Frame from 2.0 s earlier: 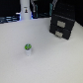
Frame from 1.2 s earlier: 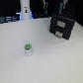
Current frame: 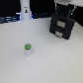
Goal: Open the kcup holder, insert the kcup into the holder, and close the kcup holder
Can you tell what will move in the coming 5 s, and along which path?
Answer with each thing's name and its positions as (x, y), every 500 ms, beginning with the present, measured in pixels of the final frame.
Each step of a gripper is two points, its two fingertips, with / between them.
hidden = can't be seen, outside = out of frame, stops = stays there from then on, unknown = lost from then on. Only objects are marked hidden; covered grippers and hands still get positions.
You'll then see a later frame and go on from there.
black k-cup holder drawer with silver handle: (62, 21) (62, 21) (62, 21) (62, 21) (62, 21) (62, 22) (62, 24) (61, 26) (61, 28) (60, 30) (60, 31)
robot gripper: (57, 14)/(68, 18) (58, 18)/(69, 22) (58, 21)/(67, 26) (58, 22)/(66, 26) (57, 23)/(65, 27) (57, 26)/(65, 29) (56, 29)/(64, 32) (55, 33)/(64, 36) (53, 36)/(63, 40) (52, 40)/(62, 45) (51, 39)/(62, 46)

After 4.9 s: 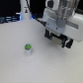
white k-cup with green lid: (28, 50) (28, 50) (28, 50) (28, 50) (28, 50) (28, 50) (28, 50) hidden (28, 50) (28, 50) (26, 53)
robot gripper: (51, 40)/(62, 46) (49, 37)/(63, 45) (48, 33)/(57, 45) (44, 33)/(50, 47) (39, 34)/(43, 49) (34, 36)/(37, 51) (30, 39)/(31, 53) (26, 42)/(27, 56) (30, 42)/(31, 55) (31, 44)/(31, 56) (31, 46)/(31, 58)

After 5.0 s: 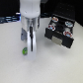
white k-cup with green lid: (26, 53) (26, 53) hidden (26, 52) (27, 52) (28, 47) (34, 36) (42, 23) (50, 15) (56, 13) (59, 13)
robot gripper: (31, 46)/(31, 58) (31, 42)/(31, 56) (27, 45)/(27, 58) (25, 47)/(25, 59) (25, 48)/(25, 57) (28, 44)/(27, 50) (33, 32)/(34, 38) (41, 19)/(44, 24) (48, 11)/(53, 15) (53, 10)/(59, 14) (57, 11)/(63, 14)

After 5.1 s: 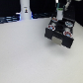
white k-cup with green lid: (60, 13) (60, 18) (60, 20) (60, 20) (62, 20) (61, 22) (60, 25) (60, 27) stops
robot gripper: (57, 11)/(63, 14) (57, 15)/(63, 18) (57, 18)/(63, 20) (58, 18)/(64, 20) (59, 17)/(65, 20) (59, 20)/(65, 23) (58, 23)/(64, 26) (57, 24)/(65, 27) (56, 23)/(67, 26) (56, 19)/(68, 23) (53, 21)/(67, 25)

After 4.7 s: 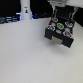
black k-cup holder drawer with silver handle: (60, 31) (60, 31) (60, 31) (60, 31) (60, 31) (60, 29) (61, 28) (61, 26) (62, 24) (62, 22) (62, 21)
robot gripper: (56, 18)/(69, 21) (52, 23)/(66, 28) (49, 30)/(64, 36) (48, 38)/(62, 45) (48, 42)/(62, 46) (52, 41)/(65, 43) (55, 39)/(67, 40) (59, 37)/(70, 38) (62, 33)/(72, 33) (65, 30)/(75, 28) (68, 27)/(76, 24)

